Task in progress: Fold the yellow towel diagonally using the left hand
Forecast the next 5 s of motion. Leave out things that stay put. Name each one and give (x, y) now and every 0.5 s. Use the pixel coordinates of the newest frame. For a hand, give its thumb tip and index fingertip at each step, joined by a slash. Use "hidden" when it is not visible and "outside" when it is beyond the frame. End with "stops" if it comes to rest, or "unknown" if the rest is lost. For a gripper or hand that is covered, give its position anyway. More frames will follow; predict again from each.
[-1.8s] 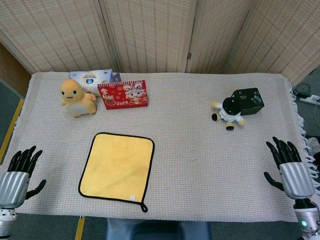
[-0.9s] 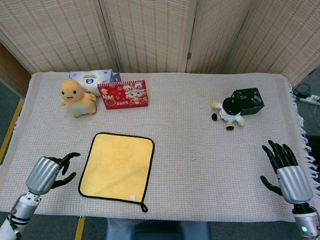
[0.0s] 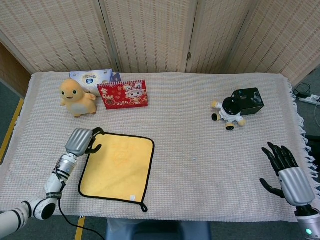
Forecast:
yellow towel with black backing: (117, 168) (117, 168) (117, 168) (117, 168) (117, 168) (117, 168) (117, 169) (117, 173) (116, 177) (115, 180) (115, 181)
left robot hand: (101, 145)/(104, 134) (111, 139)/(114, 131) (117, 138)/(120, 131) (121, 138)/(123, 132) (121, 138)/(122, 134) (121, 137)/(122, 134) (122, 142)/(123, 141) (120, 158)/(121, 155) (115, 173)/(117, 170) (110, 184)/(111, 181) (107, 191)/(108, 188)
right robot hand: (261, 179)/(262, 148) (266, 178)/(270, 146) (272, 176)/(278, 144) (276, 175)/(282, 143) (276, 175)/(283, 143) (276, 175)/(283, 143) (273, 177)/(279, 146) (268, 182)/(271, 151) (263, 187)/(266, 155) (261, 189)/(264, 158) (260, 190)/(262, 159)

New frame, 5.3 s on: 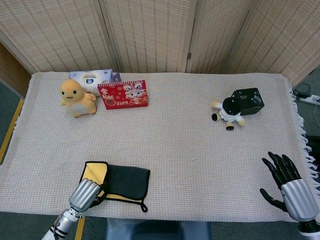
left robot hand: (106, 194)/(107, 190) (103, 196)/(106, 185) (100, 184)/(105, 176) (100, 171)/(105, 165) (106, 167)/(111, 160) (107, 167)/(111, 162) (106, 168)/(109, 164) (104, 167)/(106, 165) (97, 171)/(98, 169) (85, 182)/(88, 171) (73, 182)/(78, 162)

